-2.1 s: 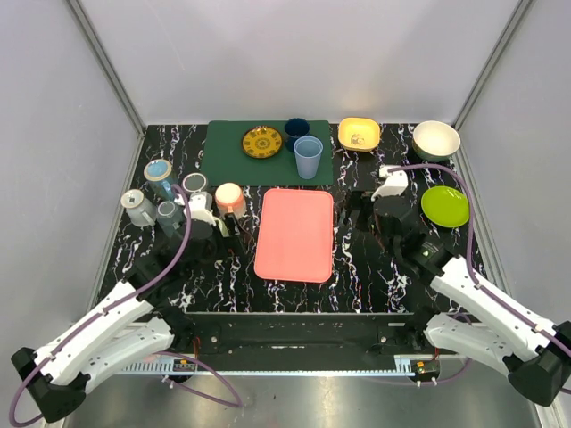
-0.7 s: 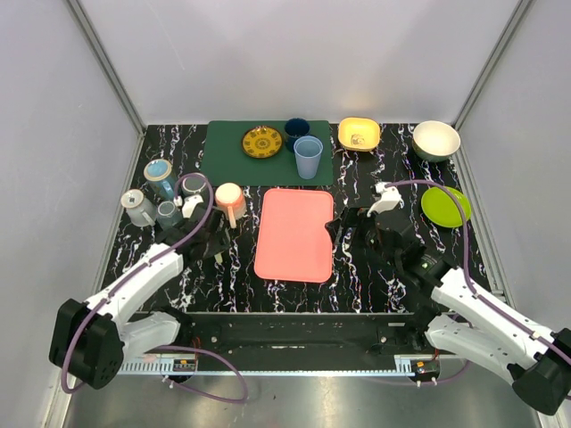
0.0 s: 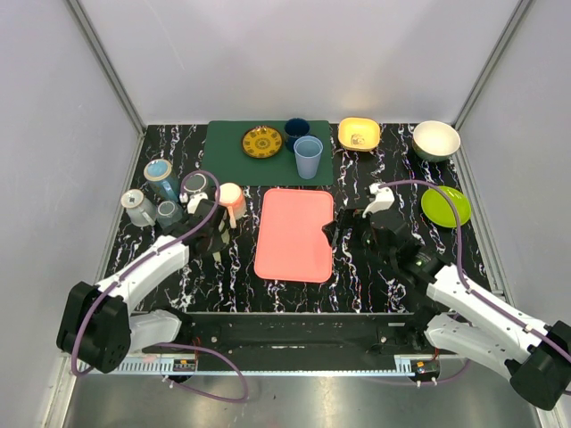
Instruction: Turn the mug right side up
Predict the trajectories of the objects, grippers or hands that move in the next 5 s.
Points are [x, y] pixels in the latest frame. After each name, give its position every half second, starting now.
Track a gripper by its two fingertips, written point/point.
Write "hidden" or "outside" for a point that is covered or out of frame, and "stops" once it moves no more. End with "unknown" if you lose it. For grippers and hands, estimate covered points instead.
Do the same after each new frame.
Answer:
light green mug: [214, 235] [226, 222] [258, 197] [274, 190] [282, 183] [293, 172] [305, 161] [319, 197] stops
left gripper: [211, 248]/[222, 246] [219, 247]/[225, 245] [248, 230]/[252, 226] [269, 217]/[273, 213] [262, 217]/[267, 212] [245, 218]/[252, 210] [229, 220]/[238, 208] [225, 244]/[234, 222] [224, 249]/[233, 226] [224, 240]/[235, 224] [223, 226]/[238, 220]
right gripper: [331, 247]/[322, 228] [320, 246]/[312, 233] [296, 237]/[296, 230] [281, 227]/[284, 220] [280, 215]/[283, 209] [291, 202]/[294, 196] [301, 190]/[305, 185] [321, 216]/[325, 213] [325, 215]/[330, 213] [325, 216]/[327, 209] [325, 221]/[322, 207]

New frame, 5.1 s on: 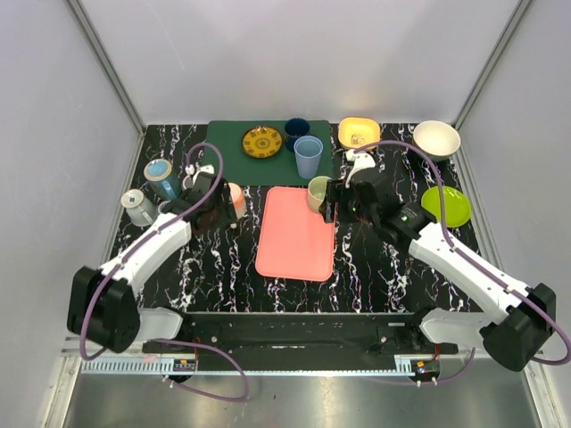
pink mug: [230, 202] [231, 199] [231, 196] [232, 194] [251, 178] [265, 178] [265, 177] [263, 177] [274, 182] [292, 188] [289, 196]
left gripper: [223, 223]/[238, 219] [224, 218]/[238, 215] [226, 215]/[236, 212] [227, 212]/[235, 210] [247, 201]/[252, 198] [261, 203]/[265, 199] [262, 203]/[266, 199] [260, 207]/[264, 201] [244, 223]/[252, 211] [219, 242]/[230, 219] [217, 248]/[227, 226]
right gripper: [325, 222]/[321, 207] [325, 226]/[319, 211] [325, 227]/[317, 213] [325, 228]/[316, 215] [301, 224]/[297, 214] [277, 216]/[281, 209] [269, 207]/[273, 201] [267, 208]/[269, 203] [278, 209]/[282, 205] [296, 211]/[301, 208] [292, 217]/[298, 215]

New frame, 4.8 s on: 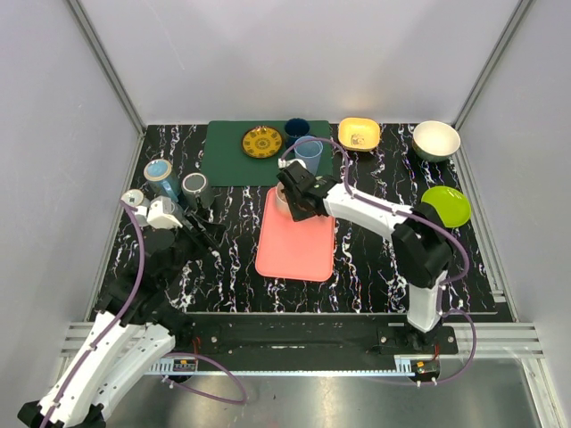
dark grey mug: [197, 192] [197, 192] [197, 192] hidden [197, 192] [198, 191] [207, 189] [227, 185] [238, 200] [229, 206] [220, 211]
left gripper: [217, 248]/[227, 226] [217, 249]/[227, 227] [212, 247]/[224, 231] [198, 217]/[215, 210] [198, 209]/[213, 205] [200, 208]/[209, 206] [206, 204]/[212, 201] [218, 198]/[222, 193] [224, 208]/[228, 202] [216, 216]/[221, 212] [210, 225]/[216, 222]
right gripper: [294, 218]/[299, 216] [290, 215]/[296, 212] [284, 213]/[296, 208] [300, 215]/[292, 197] [313, 227]/[301, 210] [313, 230]/[302, 213] [311, 230]/[299, 213] [307, 229]/[293, 214] [289, 228]/[278, 220] [284, 229]/[275, 222] [290, 234]/[280, 227]

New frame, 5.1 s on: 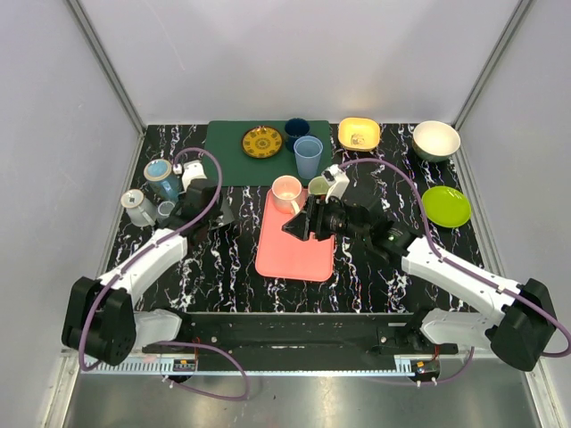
dark grey mug: [219, 212] [223, 218] [223, 218] [223, 218] [223, 218] [222, 217] [233, 186] [252, 185] [256, 182] [262, 180] [287, 185]
left gripper: [209, 226]/[215, 224] [214, 235]/[222, 235] [214, 241]/[230, 241] [214, 241]/[230, 241] [215, 237]/[229, 235] [219, 235]/[226, 233] [227, 224]/[231, 220] [252, 209]/[255, 205] [254, 209]/[258, 205] [246, 212]/[252, 204] [230, 220]/[240, 207]
right gripper: [292, 235]/[281, 228] [296, 238]/[285, 229] [299, 241]/[289, 232] [301, 242]/[291, 233] [304, 243]/[292, 234] [304, 244]/[293, 235] [291, 249]/[281, 243] [269, 235]/[267, 228] [256, 217]/[259, 211] [263, 213]/[266, 209] [288, 216]/[291, 212]

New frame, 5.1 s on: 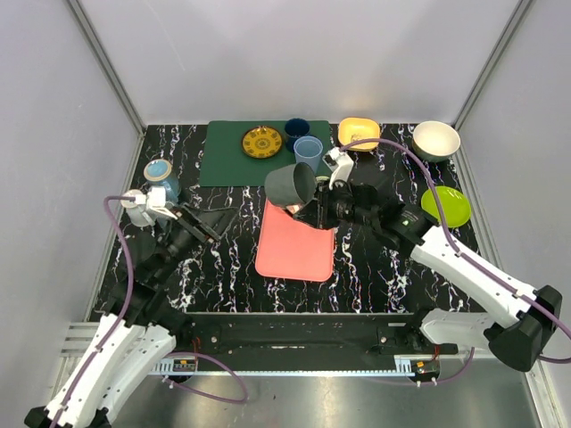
dark grey mug: [290, 185] [313, 228] [315, 227] [314, 223] stops
blue-grey faceted mug: [172, 219] [172, 219] [172, 219] [172, 219] hidden [172, 219] [172, 219] [173, 219] [186, 206] [218, 183] [239, 177]
left gripper: [227, 221]/[238, 208] [209, 240]/[217, 216] [202, 243]/[212, 223] [195, 244]/[208, 229] [183, 238]/[199, 225] [178, 236]/[195, 228] [179, 235]/[190, 230] [180, 234]/[187, 230] [190, 224]/[196, 219] [218, 207]/[222, 201] [238, 202]/[242, 197]
right gripper: [291, 217]/[294, 212] [322, 250]/[327, 246] [323, 250]/[330, 246] [321, 247]/[327, 241] [321, 245]/[308, 228] [321, 244]/[304, 225] [322, 244]/[305, 226] [322, 244]/[305, 226] [313, 245]/[298, 231] [286, 238]/[280, 229] [259, 219]/[263, 212]

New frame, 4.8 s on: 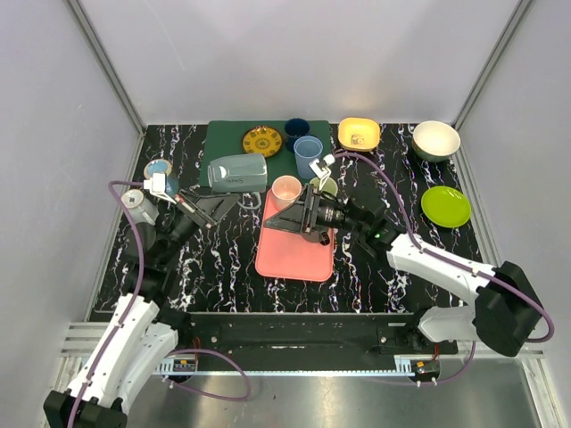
blue-grey faceted mug: [237, 175] [241, 179] [233, 176] [242, 184] [276, 198] [283, 216] stops
left gripper: [237, 200]/[241, 195] [240, 204]/[244, 201] [238, 203]/[242, 199] [231, 218]/[239, 207] [192, 241]/[201, 212] [196, 245]/[205, 220] [198, 247]/[207, 222] [195, 239]/[208, 220] [183, 217]/[199, 205] [165, 194]/[181, 186] [163, 188]/[177, 181]
right gripper: [263, 226]/[268, 219] [253, 209]/[256, 202] [243, 204]/[246, 200] [252, 210]/[255, 205] [284, 221]/[289, 216] [289, 235]/[295, 231] [287, 236]/[294, 232] [284, 228]/[296, 224] [292, 225]/[298, 216] [312, 240]/[299, 220] [316, 243]/[301, 222]

